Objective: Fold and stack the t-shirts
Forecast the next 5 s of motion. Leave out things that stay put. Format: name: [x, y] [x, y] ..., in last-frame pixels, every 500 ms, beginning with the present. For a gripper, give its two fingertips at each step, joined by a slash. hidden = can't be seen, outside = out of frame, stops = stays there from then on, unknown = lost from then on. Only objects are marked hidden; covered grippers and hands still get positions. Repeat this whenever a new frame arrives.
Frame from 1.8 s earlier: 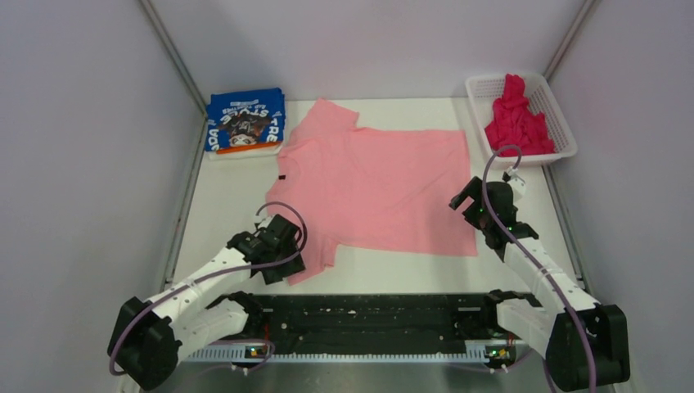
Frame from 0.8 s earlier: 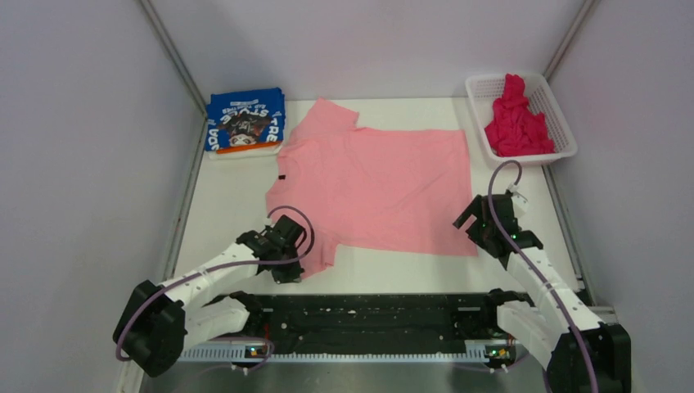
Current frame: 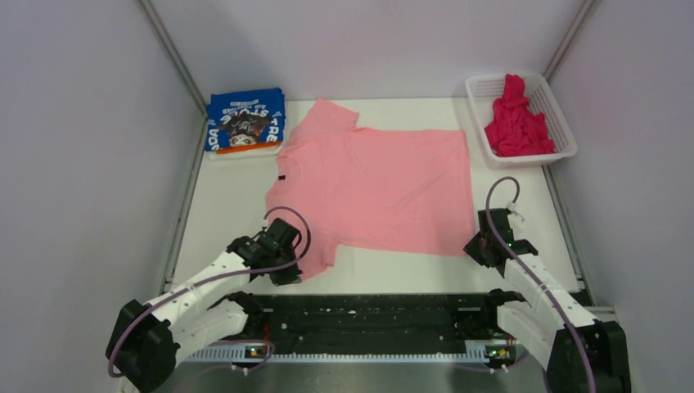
light pink t-shirt: [370, 190] [372, 193] [375, 193] [377, 184] [377, 178] [378, 175] [378, 173] [378, 173] [378, 173] [377, 177] [374, 196]
robot's left gripper: [299, 280]/[299, 280] [299, 293]/[299, 293] [313, 260]/[313, 260] [314, 204]/[314, 204] [308, 175]/[308, 175] [298, 175]/[298, 175] [300, 171]/[300, 171] [299, 163]/[313, 156] [295, 183]/[320, 170] [300, 205]/[323, 190] [293, 239]/[316, 223]
robot's right gripper: [468, 249]/[470, 252] [477, 259]/[477, 259] [470, 242]/[471, 243] [465, 212]/[465, 212] [470, 202]/[471, 202] [475, 197]/[476, 197] [476, 195]/[476, 195] [471, 190]/[477, 195] [455, 182]/[480, 199] [435, 199]/[460, 213] [447, 232]/[472, 250]

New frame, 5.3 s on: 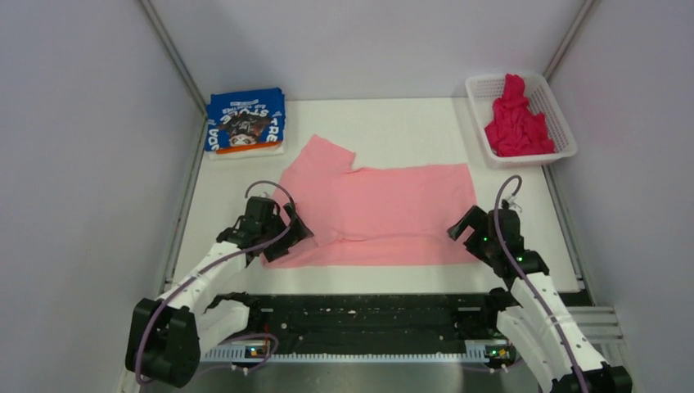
light pink t-shirt: [373, 211] [373, 211] [373, 211] [373, 211] [373, 211] [373, 211] [373, 211] [373, 211] [372, 218] [372, 225] [372, 225]
robot's left gripper: [289, 250]/[312, 234] [306, 244]/[325, 232] [317, 244]/[329, 236] [326, 233]/[326, 233] [338, 217]/[338, 217] [343, 217]/[358, 214] [328, 198]/[356, 192] [314, 232]/[341, 223] [311, 240]/[336, 229] [306, 242]/[332, 230] [305, 157]/[332, 147]
robot's right gripper: [450, 230]/[474, 248] [447, 220]/[472, 235] [445, 222]/[470, 237] [446, 222]/[471, 237] [447, 223]/[473, 237] [448, 223]/[474, 237] [448, 221]/[475, 235] [413, 230]/[440, 238] [420, 242]/[446, 254] [422, 234]/[450, 244] [419, 198]/[449, 207]

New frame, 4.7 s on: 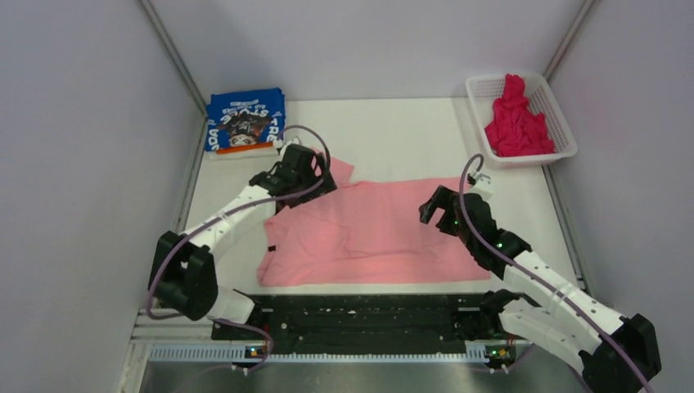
light pink t-shirt: [372, 225] [372, 225] [372, 225] [372, 226] [372, 227] [372, 227] [372, 228] [372, 229] [373, 230] [374, 234] [375, 241]
robot's left gripper: [306, 198]/[334, 186] [300, 142]/[325, 136] [304, 150]/[321, 149] [308, 152]/[316, 151] [313, 153]/[313, 153] [311, 154]/[311, 154] [313, 163]/[313, 163] [311, 169]/[311, 169] [310, 174]/[310, 174] [306, 191]/[306, 191] [295, 214]/[295, 214]
robot's right gripper: [421, 207]/[450, 217] [421, 198]/[450, 206] [421, 200]/[450, 207] [423, 199]/[452, 206] [434, 180]/[463, 191] [444, 160]/[469, 167] [449, 170]/[470, 174] [460, 180]/[467, 182] [464, 181]/[464, 182] [468, 189]/[468, 189] [472, 197]/[473, 197]

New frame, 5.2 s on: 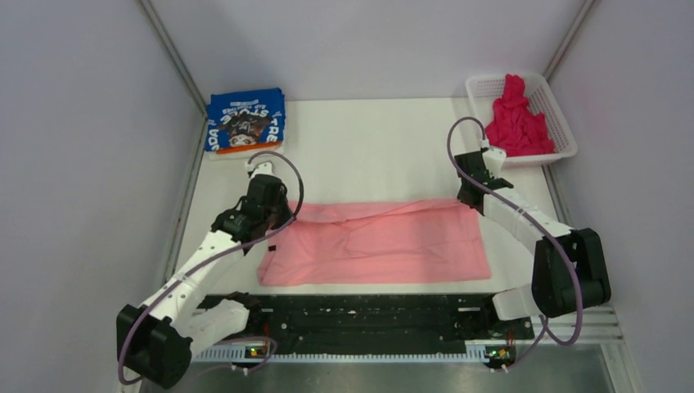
light pink t-shirt: [375, 243] [375, 244] [375, 246] [375, 246] [375, 246] [375, 249] [375, 249] [375, 248] [366, 234] [377, 208] [370, 203]
robot's left gripper: [291, 213]/[291, 213] [285, 223]/[285, 223] [285, 258]/[297, 251] [300, 231]/[326, 220] [316, 236]/[342, 226] [325, 253]/[352, 248] [336, 275]/[363, 278] [310, 241]/[335, 227] [320, 188]/[343, 173] [381, 129]/[390, 110] [382, 120]/[393, 104]
robot's right gripper: [473, 197]/[474, 197] [475, 216]/[476, 216] [465, 219]/[493, 234] [464, 210]/[493, 229] [460, 208]/[488, 225] [458, 206]/[486, 224] [451, 207]/[480, 222] [411, 220]/[438, 225] [397, 245]/[424, 246] [356, 264]/[378, 257] [349, 254]/[369, 241]

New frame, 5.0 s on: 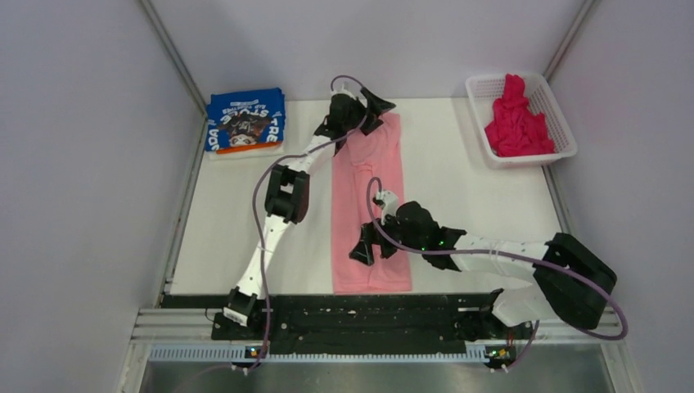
light pink t-shirt: [370, 203] [368, 203] [368, 202] [368, 202] [368, 202] [368, 201] [368, 199] [367, 182] [367, 177] stops
robot's left gripper: [382, 120]/[393, 105] [348, 127]/[370, 117] [318, 254]/[345, 251] [324, 288]/[343, 286] [340, 289]/[344, 289] [339, 294]/[339, 294] [349, 269]/[349, 269] [346, 217]/[346, 217] [340, 194]/[340, 194] [337, 181]/[337, 181] [332, 181]/[341, 177]
robot's right gripper: [349, 254]/[369, 241] [385, 262]/[409, 256] [392, 286]/[413, 280] [394, 285]/[408, 282] [399, 284]/[407, 283] [408, 288]/[409, 288] [401, 276]/[401, 275] [395, 219]/[395, 219] [396, 193]/[397, 193] [394, 178]/[395, 178] [392, 175]/[398, 176]

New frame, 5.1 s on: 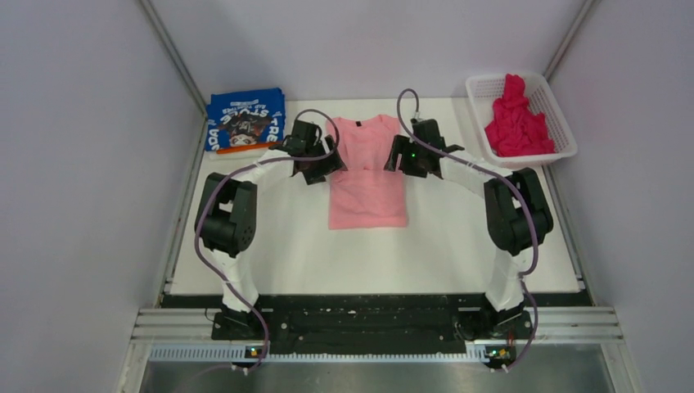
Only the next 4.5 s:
light pink t-shirt: [367, 173] [367, 173] [367, 173] [367, 173] [367, 176] [368, 204] [367, 196] [367, 190] [367, 184] [370, 182]
robot's left gripper: [325, 179]/[346, 169] [315, 200]/[340, 188] [324, 230]/[339, 222] [336, 227]/[337, 226] [337, 229]/[337, 229] [331, 259]/[331, 259] [325, 212]/[325, 212] [323, 164]/[323, 164] [331, 152]/[331, 152] [319, 157]/[342, 148]
robot's right gripper: [385, 168]/[405, 172] [394, 189]/[420, 195] [397, 215]/[417, 222] [397, 219]/[406, 222] [399, 228]/[399, 228] [404, 259]/[405, 259] [407, 214]/[408, 214] [408, 170]/[409, 170] [412, 161]/[412, 161] [405, 152]/[427, 158]

